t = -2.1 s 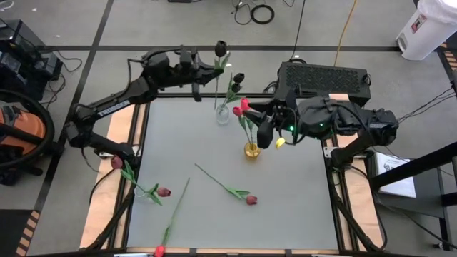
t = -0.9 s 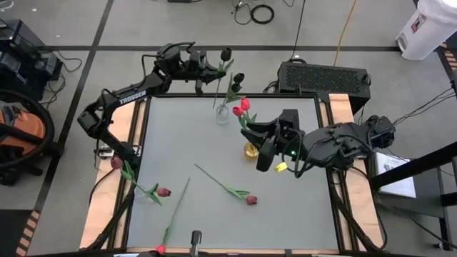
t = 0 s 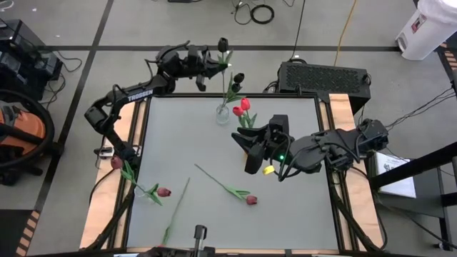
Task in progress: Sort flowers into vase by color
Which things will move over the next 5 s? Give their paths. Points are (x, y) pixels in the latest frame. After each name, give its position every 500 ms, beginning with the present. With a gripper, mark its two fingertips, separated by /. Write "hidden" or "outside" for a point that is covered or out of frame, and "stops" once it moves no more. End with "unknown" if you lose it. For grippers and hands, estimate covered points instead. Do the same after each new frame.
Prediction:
black tulip: (224, 68) (225, 74) (226, 75) (227, 76) (228, 77) (228, 78) (228, 79) (229, 80) (229, 89) (227, 94) (226, 96)
robot's left gripper: (227, 66)/(227, 66) (228, 70)/(228, 71) (228, 71)/(228, 72) (230, 73)/(230, 73) (231, 73)/(231, 73) (231, 74)/(231, 74) (231, 74)/(231, 75) (232, 76)/(231, 77) (232, 73)/(231, 80) (226, 77)/(226, 84) (222, 86)/(222, 92)

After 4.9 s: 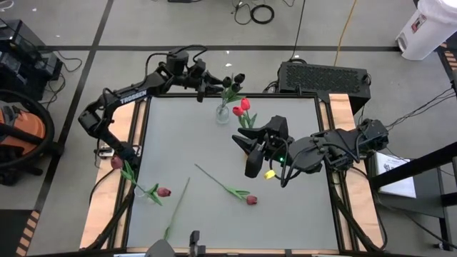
robot's left gripper: (223, 84)/(223, 90) (217, 93)/(218, 99) (202, 93)/(203, 99) (177, 95)/(180, 103) (168, 97)/(171, 106) stops
robot's right gripper: (233, 136)/(238, 130) (234, 137)/(239, 131) (247, 135)/(252, 128) (271, 129)/(276, 122) (275, 129)/(280, 123) (273, 130)/(278, 123) (257, 154)/(262, 148) (247, 171)/(251, 165) (241, 191)/(245, 184) (236, 195)/(240, 190) (236, 196)/(240, 191)

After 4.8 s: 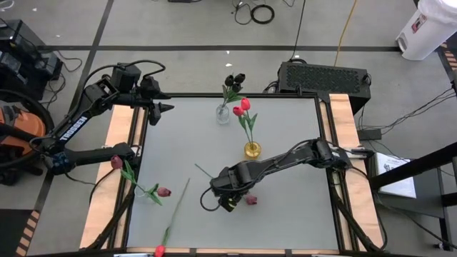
dark red tulip: (228, 188) (228, 187) (227, 187) (227, 188) (227, 188) (226, 184) (219, 178) (210, 170) (200, 155) (186, 136) (183, 122)
robot's left gripper: (170, 99)/(173, 108) (170, 98)/(173, 107) (168, 97)/(172, 105) (168, 97)/(172, 105) (168, 97)/(172, 105) (168, 96)/(172, 105) (170, 98)/(172, 107) (162, 89)/(163, 101) (156, 88)/(156, 102) (155, 83)/(156, 97) (152, 74)/(154, 87)
robot's right gripper: (236, 196)/(240, 191) (236, 195)/(239, 190) (235, 197)/(238, 191) (236, 196)/(238, 193) (237, 196)/(237, 196) (238, 194)/(238, 194) (229, 188)/(229, 188) (220, 186)/(220, 186) (205, 169)/(205, 169) (185, 148)/(185, 148) (180, 129)/(180, 129)

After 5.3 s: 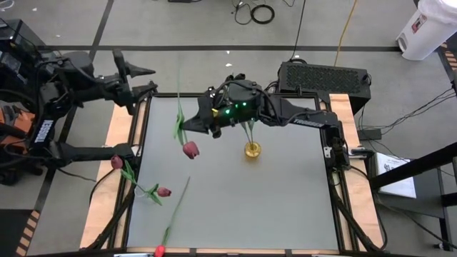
dark red tulip: (183, 120) (184, 126) (190, 128) (194, 126) (194, 126) (194, 127) (194, 129) stops
robot's left gripper: (155, 72)/(157, 86) (172, 85)/(171, 98) (177, 91)/(176, 103) (185, 99)/(183, 111) (185, 96)/(184, 108) (186, 99)/(185, 111) (192, 108)/(191, 120) (198, 113)/(197, 124) (198, 115)/(197, 119) (197, 117)/(197, 117) (193, 122)/(193, 122)
robot's right gripper: (180, 128)/(180, 128) (182, 136)/(182, 136) (188, 137)/(188, 137) (193, 133)/(193, 133) (193, 132)/(193, 132) (193, 134)/(193, 134) stops

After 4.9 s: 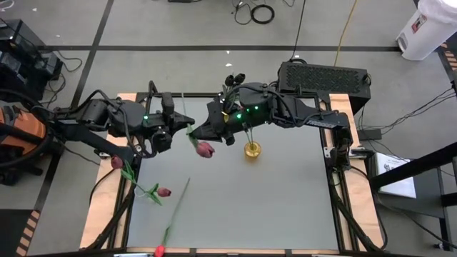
dark red tulip: (194, 131) (188, 131) (182, 121) (153, 99) (135, 89) (118, 79) (111, 74) (110, 72) (111, 74) (114, 81) (113, 96)
robot's left gripper: (194, 122)/(194, 123) (187, 120)/(187, 121) (180, 113)/(180, 113) (158, 99)/(158, 99) (133, 87)/(133, 87) (123, 83)/(123, 84) (123, 83)/(124, 83) (123, 82)/(123, 82) (123, 82)/(123, 82) (126, 90)/(126, 91) (128, 99)/(128, 99)
robot's right gripper: (191, 135)/(193, 137) (191, 129)/(194, 131) (205, 108)/(207, 107) (227, 105)/(229, 100) (286, 106)/(286, 98) (324, 107)/(324, 98) (357, 95)/(357, 86) (342, 120)/(339, 112) (320, 133)/(318, 126) stops

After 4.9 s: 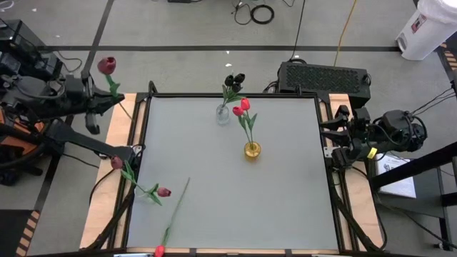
dark red tulip: (115, 87) (103, 131) (89, 146) (74, 161) (91, 168) (97, 168) (88, 157) (92, 153) (101, 152) (111, 155) (122, 157)
robot's left gripper: (127, 97)/(128, 98) (118, 135)/(118, 136) (96, 154)/(95, 155) (94, 168)/(93, 168) (92, 182)/(92, 182) (117, 175)/(117, 176) (112, 162)/(112, 162) (100, 158)/(100, 158) (115, 162)/(115, 163) (114, 152)/(114, 152) (125, 154)/(124, 154)

